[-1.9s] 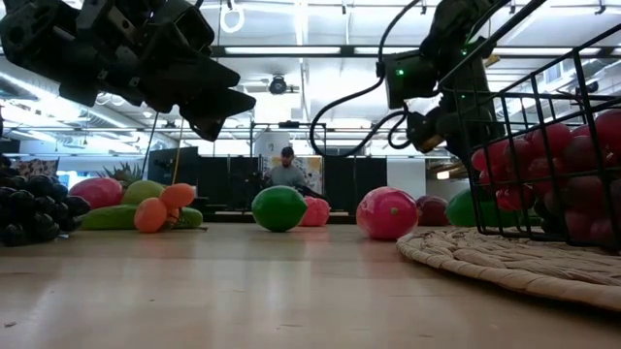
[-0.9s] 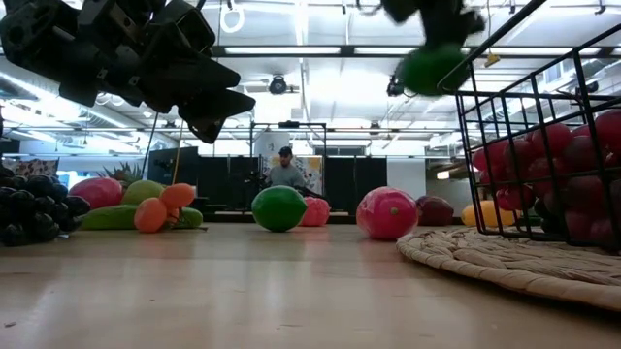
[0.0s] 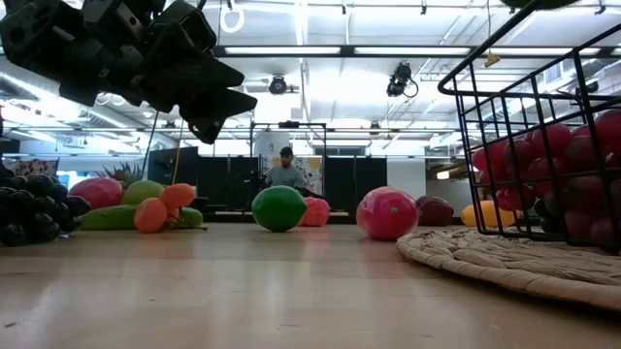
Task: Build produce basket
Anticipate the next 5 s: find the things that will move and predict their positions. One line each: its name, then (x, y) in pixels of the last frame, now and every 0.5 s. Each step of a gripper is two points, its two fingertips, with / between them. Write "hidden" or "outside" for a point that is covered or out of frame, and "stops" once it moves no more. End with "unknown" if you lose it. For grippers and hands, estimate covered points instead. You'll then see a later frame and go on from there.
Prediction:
green avocado: (543, 0) (616, 100) hidden hidden hidden hidden hidden hidden hidden hidden hidden
red-orange mango: (387, 213) (387, 213) (387, 213) (387, 213) (387, 213) (387, 213) (387, 213) (386, 213) (385, 213) (383, 190) (407, 90)
robot's left gripper: (255, 105)/(242, 81) (254, 105)/(240, 82) (255, 107)/(242, 84) (254, 110)/(242, 88) (254, 122)/(244, 103) (259, 128)/(253, 112) (255, 137)/(249, 122) (254, 144)/(250, 131) (252, 144)/(248, 129) (250, 141)/(245, 128) (238, 170)/(241, 166)
robot's right gripper: outside outside (503, 64)/(513, 73) (413, 114)/(432, 114) (369, 142)/(394, 152) (376, 172)/(406, 180) (347, 173)/(377, 179) (358, 173)/(395, 180) (365, 207)/(410, 213) (363, 201)/(395, 206) (396, 87)/(417, 108)

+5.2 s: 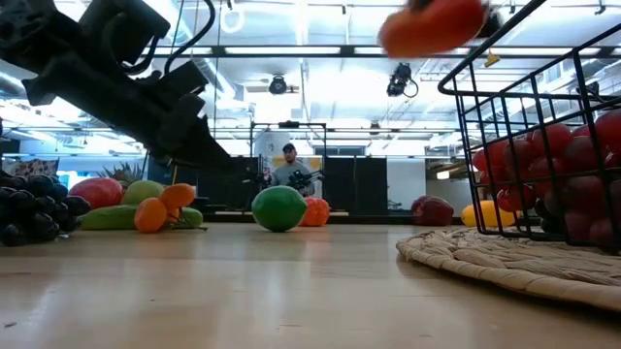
red-orange mango: (433, 25) (541, 7) hidden hidden hidden hidden hidden hidden hidden hidden hidden
orange tomato cluster: (165, 208) (165, 208) (165, 208) (165, 208) (165, 208) (165, 208) (165, 208) (165, 208) (153, 210) (151, 210) (169, 210)
robot's left gripper: (231, 171)/(238, 169) (228, 160)/(238, 160) (244, 161)/(252, 158) (253, 141)/(256, 139) (219, 157)/(212, 158) (191, 167)/(186, 173) (170, 178)/(169, 183) (165, 190)/(169, 198) (169, 216)/(177, 227) (169, 222)/(179, 230) (188, 222)/(198, 227)
robot's right gripper: (422, 12)/(439, 47) outside/(582, 10) (529, 13)/(524, 56) (418, 6)/(439, 33) (382, 42)/(398, 53) (387, 68)/(401, 68) (382, 70)/(394, 68) (357, 56)/(369, 59) (354, 52)/(365, 56) (336, 44)/(346, 47) (336, 44)/(346, 47)

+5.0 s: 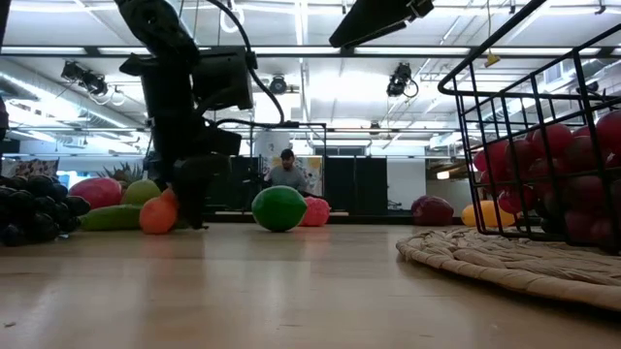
orange tomato cluster: (169, 210) (184, 210) (207, 208) (255, 188) (310, 101) (349, 35) (387, 13) (458, 5) (508, 4) (531, 74) (561, 123)
green lime: (279, 208) (279, 208) (279, 208) (294, 208) stops
robot's left gripper: (188, 222)/(198, 227) (207, 218)/(217, 222) (225, 214)/(235, 216) (275, 189)/(284, 188) (334, 113)/(344, 103) (373, 35)/(380, 19) outside outside outside (524, 4)/outside (392, 89)/(409, 69)
robot's right gripper: (336, 44)/(346, 47) (337, 46)/(349, 53) (335, 59)/(350, 58) (380, 14)/(395, 20) (432, 56)/(448, 45) (433, 99)/(452, 87) (417, 36)/(428, 54) outside/(449, 24) stops

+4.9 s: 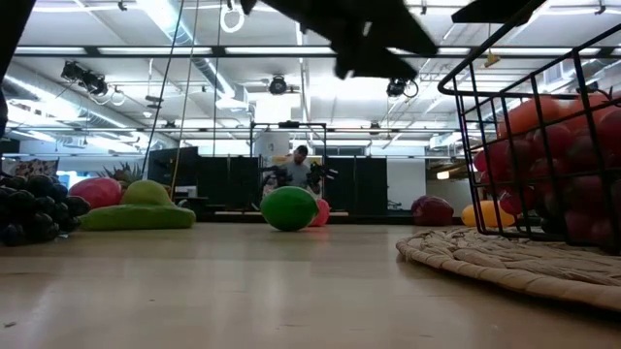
green lime: (289, 208) (289, 208) (289, 208) (289, 208) (289, 208) (289, 208) (291, 208) (292, 208) (302, 189) (332, 142) (365, 96)
robot's left gripper: (417, 73)/(436, 49) (272, 139)/(286, 143) (245, 136)/(258, 147) (264, 151)/(276, 153) (275, 154)/(279, 152) (286, 169)/(288, 165) (294, 202)/(296, 199) (290, 212)/(296, 209) (291, 207)/(298, 203) (302, 191)/(310, 180) (375, 80)/(378, 54)
robot's right gripper: outside/(451, 20) (449, 6)/(450, 29) (440, 4)/(444, 28) (432, 17)/(438, 39) (427, 24)/(434, 48) (427, 25)/(434, 49) (427, 27)/(432, 48) (427, 27)/(432, 47) (424, 18)/(429, 37) outside/(435, 12) outside/(439, 12)

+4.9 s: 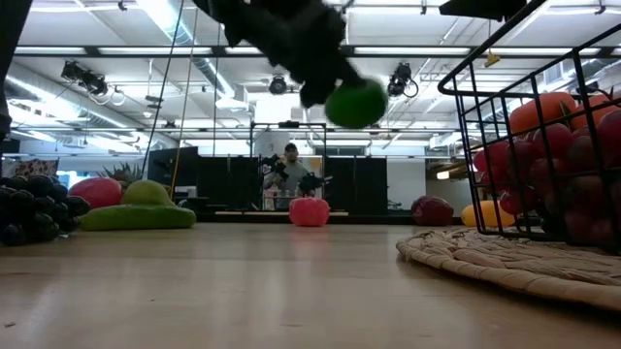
green lime: (356, 104) (401, 68) (446, 31) (491, 16) (534, 32) (577, 49) (586, 59) (580, 62) stops
robot's left gripper: (359, 104)/(363, 82) (413, 16)/outside (451, 23)/outside (475, 8)/outside (491, 20)/outside (487, 21)/outside (467, 1)/outside (355, 112)/(366, 89) (292, 161)/(296, 151) (255, 163)/(257, 147) (145, 191)/(154, 171)
robot's right gripper: outside/(439, 12) outside/(440, 8) outside/(439, 7) outside/(441, 9) outside/(450, 34) (500, 49)/(474, 83) (508, 47)/(479, 82) (451, 56)/(454, 84) (414, 87)/(423, 109) (406, 86)/(414, 109) (411, 90)/(417, 113)

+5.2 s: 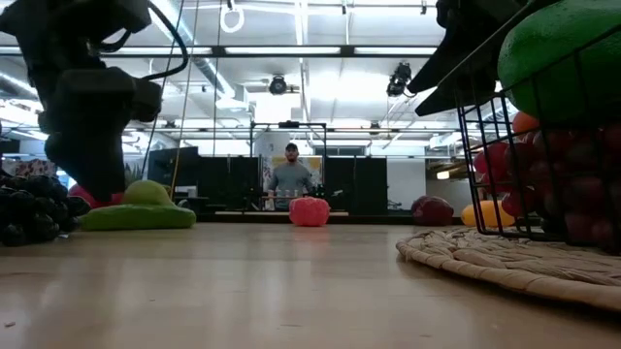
black grape bunch: (35, 209) (35, 209) (35, 209) (35, 209) (37, 209) (49, 208) (138, 160) (227, 112) (313, 69) (389, 46) (465, 23)
robot's left gripper: (107, 202)/(120, 191) (81, 157)/(97, 149) (19, 153)/(12, 145) (29, 161)/outside (49, 188)/outside (68, 201)/(19, 225) (67, 207)/(54, 213) (153, 145)/(149, 148) (320, 37)/(320, 36) outside outside
robot's right gripper: (411, 91)/(417, 113) (417, 93)/(418, 114) (425, 100)/(421, 118) (421, 97)/(421, 117) (416, 90)/(417, 112) (416, 90)/(417, 112) (416, 90)/(417, 112) (424, 92)/(423, 113) (461, 18)/(455, 59) outside/(475, 40) (496, 1)/(485, 45)

